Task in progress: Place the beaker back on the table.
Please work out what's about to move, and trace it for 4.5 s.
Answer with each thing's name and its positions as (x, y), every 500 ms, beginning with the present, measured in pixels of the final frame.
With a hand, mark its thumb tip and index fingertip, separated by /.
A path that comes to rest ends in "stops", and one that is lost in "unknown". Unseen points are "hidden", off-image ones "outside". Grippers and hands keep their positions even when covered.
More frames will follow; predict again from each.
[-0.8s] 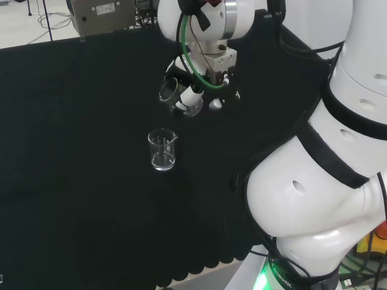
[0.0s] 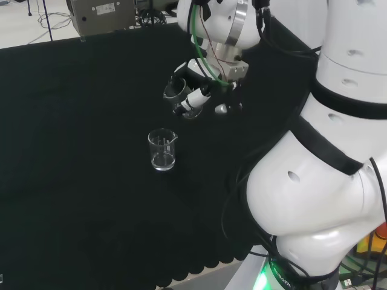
clear glass beaker: (183, 99) (180, 101) (178, 103) (176, 105) (176, 106) (178, 107) (180, 108) (183, 107) stops
five-fingered robot hand: (176, 112)/(173, 79) (174, 112)/(171, 83) (173, 114)/(170, 85) (171, 115)/(169, 86) (171, 116)/(169, 88) (173, 117)/(171, 90) (175, 118)/(173, 91) (178, 116)/(176, 89) (180, 112)/(178, 84) (181, 109)/(177, 80)

